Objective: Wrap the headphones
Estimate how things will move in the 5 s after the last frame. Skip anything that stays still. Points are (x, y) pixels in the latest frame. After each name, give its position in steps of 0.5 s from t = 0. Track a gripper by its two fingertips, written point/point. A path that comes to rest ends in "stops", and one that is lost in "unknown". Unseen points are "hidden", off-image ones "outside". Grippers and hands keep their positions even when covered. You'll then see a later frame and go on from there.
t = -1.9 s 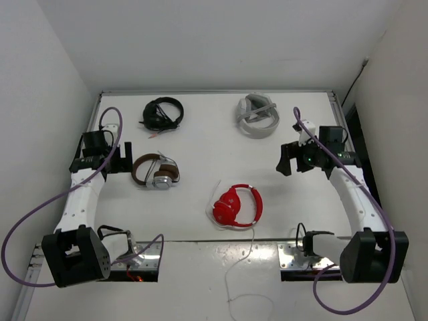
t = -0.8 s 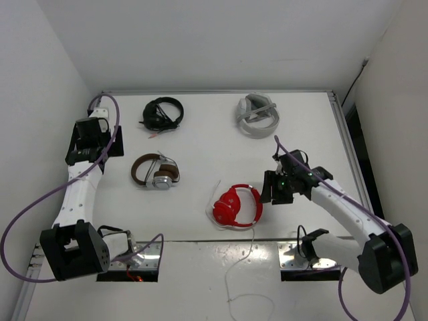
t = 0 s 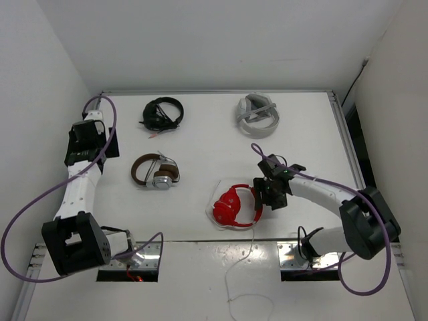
red headphones with white cable: (236, 206) (237, 206) (237, 206) (237, 202) (246, 160) (250, 134) (244, 124) (242, 114) (244, 107) (246, 104) (247, 108)
robot's left gripper: (84, 152)/(110, 149) (83, 155)/(109, 152) (84, 156)/(110, 153) (90, 155)/(115, 154) (104, 149)/(129, 153) (152, 162)/(166, 172) (197, 177)/(206, 187) (210, 183)/(219, 191) (216, 186)/(225, 191) (225, 188)/(232, 193) (226, 192)/(226, 192)
robot's right gripper: (256, 208)/(271, 208) (257, 208)/(266, 207) (255, 205)/(262, 205) (259, 202)/(261, 202) (267, 158)/(268, 158) (271, 130)/(272, 129) (265, 116)/(266, 116) (263, 110)/(264, 110) (264, 106)/(265, 106) stops

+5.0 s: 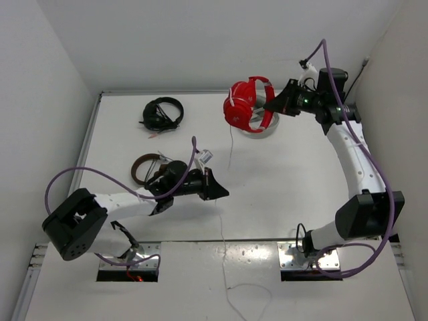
red headphones with white cable: (247, 105) (241, 140) (232, 151) (231, 129) (231, 116) (236, 124) (233, 146) (221, 161) (217, 166) (218, 177) (222, 177)
robot's left gripper: (228, 192)/(228, 192) (202, 152)/(202, 152) (194, 141)/(194, 141) (210, 164)/(210, 164) (219, 179)/(219, 179) (225, 188)/(225, 188) (216, 169)/(216, 169) (202, 141)/(202, 141) (196, 126)/(196, 126) (194, 126)/(196, 128) (197, 132)/(202, 137)
robot's right gripper: (266, 106)/(267, 106) (262, 141)/(262, 141) (246, 146)/(247, 146) (231, 131)/(232, 131) (249, 120)/(249, 121) (256, 125)/(257, 125) (258, 135)/(259, 135) (245, 142)/(246, 141) (236, 162)/(236, 161) stops

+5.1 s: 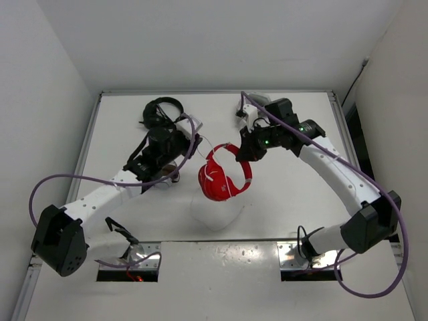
red headphones with white cable: (223, 175) (227, 152) (232, 134) (231, 129) (231, 126) (239, 118) (251, 108) (256, 111) (255, 108) (256, 108) (251, 119)
robot's left gripper: (197, 133)/(202, 138) (197, 156)/(204, 160) (198, 177)/(205, 180) (202, 174)/(209, 177) (213, 171)/(219, 174) (216, 181)/(216, 181) (215, 186)/(215, 186) (213, 189)/(213, 189) (210, 197)/(210, 197) (213, 203)/(213, 203) (221, 184)/(221, 184)
robot's right gripper: (237, 158)/(238, 157) (246, 136)/(247, 136) (252, 128)/(253, 128) (250, 124)/(251, 124) (250, 120)/(251, 120) (262, 114)/(263, 114) (276, 112)/(276, 113) (283, 113)/(284, 114) (271, 120)/(271, 121) (266, 123)/(267, 124) (273, 125)/(273, 125)

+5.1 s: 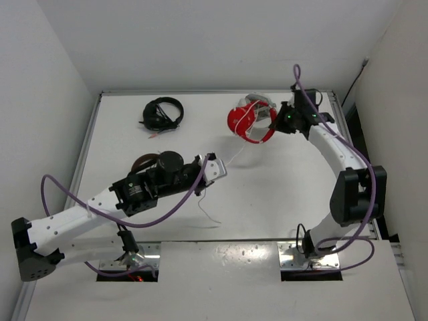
red headphones with white cable: (250, 122) (243, 150) (240, 161) (237, 167) (234, 167) (238, 158) (241, 156) (239, 157) (240, 156) (242, 155) (246, 153)
robot's left gripper: (223, 174)/(223, 174) (210, 137)/(210, 137) (201, 123)/(201, 123) (204, 118)/(204, 118) (214, 135)/(214, 135) (219, 154)/(219, 154) (219, 164)/(222, 164) (216, 163)/(223, 164) (199, 141)/(207, 145) (197, 160)/(203, 168) (195, 145)/(203, 151)
robot's right gripper: (272, 127)/(272, 127) (265, 139)/(266, 138) (260, 148)/(261, 147) (254, 156)/(255, 155) (254, 154)/(255, 153) (260, 153)/(261, 153) (262, 159)/(263, 159) (261, 160)/(262, 161) (262, 160)/(263, 161) (263, 160)/(264, 160) (266, 159)/(267, 160)

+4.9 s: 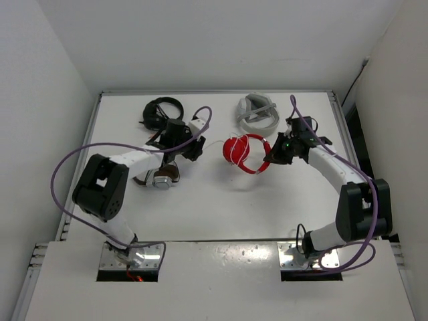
red headphones with white cable: (245, 153) (246, 154) (247, 155) (247, 155) (249, 154) (251, 153) (258, 142) (255, 128) (255, 130) (254, 123) (249, 119)
robot's left gripper: (195, 147)/(202, 153) (196, 147)/(203, 153) (192, 154)/(200, 159) (195, 151)/(201, 154) (196, 154)/(198, 156) (197, 160)/(197, 160) (194, 187)/(194, 187) (198, 190)/(198, 190) (198, 193)/(199, 193) (213, 202)/(213, 202) (220, 208)/(220, 209)
robot's right gripper: (266, 159)/(267, 160) (267, 161)/(268, 161) (267, 162)/(268, 162) (267, 162)/(268, 162) (267, 163)/(268, 163) (268, 162)/(269, 163) (277, 153)/(278, 154) (268, 143)/(268, 144) (258, 151)/(258, 152) (260, 144)/(260, 145) (252, 142)/(252, 143)

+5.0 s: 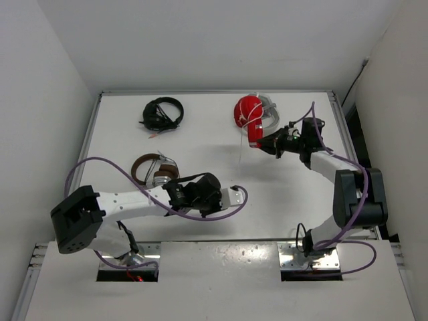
red headphones with white cable: (249, 118) (248, 124) (247, 134) (245, 149) (243, 163) (240, 168) (239, 177) (243, 183) (258, 178) (261, 177) (261, 175)
robot's left gripper: (218, 208)/(219, 208) (229, 207)/(229, 207) (245, 201)/(245, 201) (248, 175)/(248, 175) (223, 141)/(223, 141) (216, 141)/(216, 141) (219, 168)/(219, 168) (227, 183)/(227, 183) (239, 180)/(239, 180) (240, 179)/(243, 179) (230, 175)/(234, 175)
robot's right gripper: (252, 142)/(252, 143) (250, 145)/(250, 146) (262, 151)/(262, 152) (267, 154)/(268, 155) (265, 160)/(266, 160) (260, 161)/(261, 161) (251, 170)/(252, 169) (263, 182)/(264, 182) (279, 182)/(280, 183) (281, 186)/(282, 186) (281, 182)/(284, 184)

